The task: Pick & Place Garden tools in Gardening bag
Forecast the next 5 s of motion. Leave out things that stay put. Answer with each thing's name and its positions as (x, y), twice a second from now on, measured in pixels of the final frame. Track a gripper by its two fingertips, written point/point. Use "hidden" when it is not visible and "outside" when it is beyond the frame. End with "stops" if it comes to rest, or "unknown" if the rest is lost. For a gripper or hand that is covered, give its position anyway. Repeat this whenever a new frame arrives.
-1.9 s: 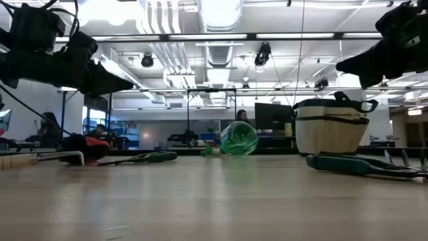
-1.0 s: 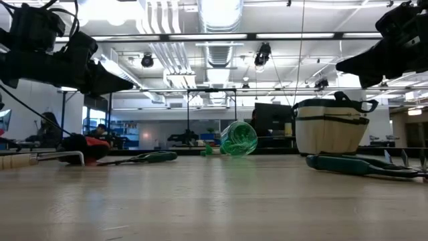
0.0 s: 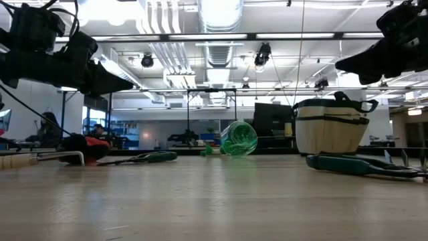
robot's right gripper: (336, 66)/(336, 66) outside (328, 16)/(328, 16) (322, 22)/(322, 22) (307, 65)/(307, 65) (287, 73)/(287, 73) (308, 78)/(308, 78) (311, 78)/(311, 78) (311, 87)/(311, 87) (300, 87)/(300, 87) (304, 91)/(304, 91)

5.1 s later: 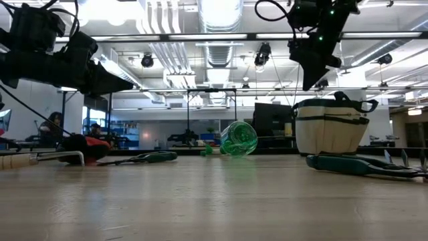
robot's left gripper: (133, 88)/(133, 88) (133, 88)/(133, 88) (133, 88)/(133, 88) (133, 88)/(133, 88) (133, 88)/(133, 88) (133, 88)/(133, 88) (133, 88)/(133, 88) (133, 88)/(133, 88) (133, 88)/(133, 88) (114, 130)/(114, 130) (116, 129)/(116, 129)
robot's right gripper: (305, 91)/(305, 91) (304, 93)/(310, 93) (304, 94)/(311, 94) (305, 94)/(311, 94) (304, 93)/(310, 93) (286, 85)/(291, 86) (259, 61)/(260, 63) (248, 72)/(248, 72) (251, 50)/(251, 50) (276, 54)/(276, 54) (282, 54)/(282, 54)

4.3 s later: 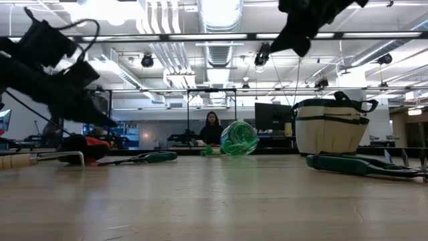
green-handled pruning shears: (370, 166) (370, 166) (370, 166) (370, 166) (370, 166) (370, 166) (373, 167) (378, 165) (382, 161) (383, 161) (364, 150)
robot's left gripper: (115, 129)/(115, 129) (114, 131)/(114, 131) (128, 105)/(128, 105) (134, 80)/(135, 80) (135, 71)/(135, 70) stops
robot's right gripper: (270, 51)/(270, 51) (277, 58)/(277, 58) (302, 55)/(302, 55) (338, 86)/(338, 86) (352, 130)/(352, 130) (357, 154)/(357, 154) (349, 156)/(354, 159) (350, 176)/(355, 176) (349, 171)/(350, 171) (347, 170)/(348, 170) (344, 169)/(345, 169)

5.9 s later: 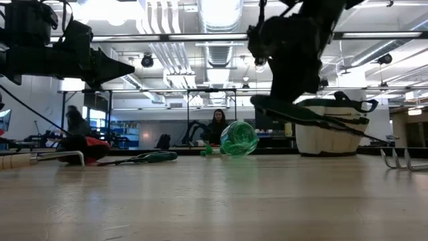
green-handled pruning shears: (314, 119) (300, 100) (308, 80) (316, 60) (317, 66) (319, 72) (320, 81) (320, 93) (321, 100) (323, 105) (324, 108)
robot's right gripper: (270, 114)/(270, 114) (262, 95)/(262, 95) (278, 79)/(278, 79) (291, 56)/(291, 56) (291, 44)/(291, 43) (293, 56)/(293, 56) (307, 71)/(308, 70) (306, 82)/(306, 82) (310, 91)/(310, 91) (313, 101)/(313, 100) (313, 105)/(313, 105)

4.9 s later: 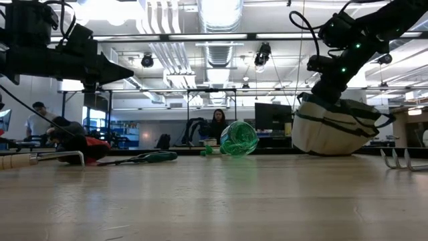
robot's right gripper: (313, 105)/(314, 105) (314, 99)/(314, 99) (312, 102)/(312, 102) (311, 101)/(311, 101) (316, 106)/(316, 106) (321, 111)/(321, 111) (321, 121)/(321, 121) (321, 123)/(321, 122) (321, 123)/(321, 122) (321, 122)/(323, 121) (317, 98)/(320, 98)

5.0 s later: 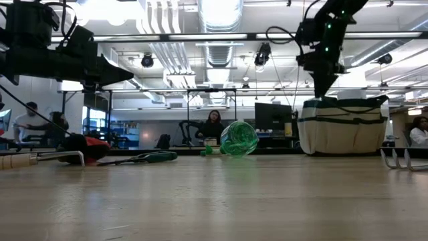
beige canvas gardening bag: (343, 127) (343, 127) (343, 127) (343, 127) (343, 127) (343, 127) (343, 127) (343, 127) (340, 127) (334, 127) (327, 128)
robot's right gripper: (317, 98)/(320, 98) (320, 83)/(325, 83) (310, 79)/(316, 81) (306, 85)/(312, 87) (305, 102)/(311, 103) (305, 112)/(310, 112) (308, 113)/(308, 113) (308, 113)/(308, 113) (305, 112)/(305, 112) (306, 120)/(306, 120) (305, 120)/(305, 120)

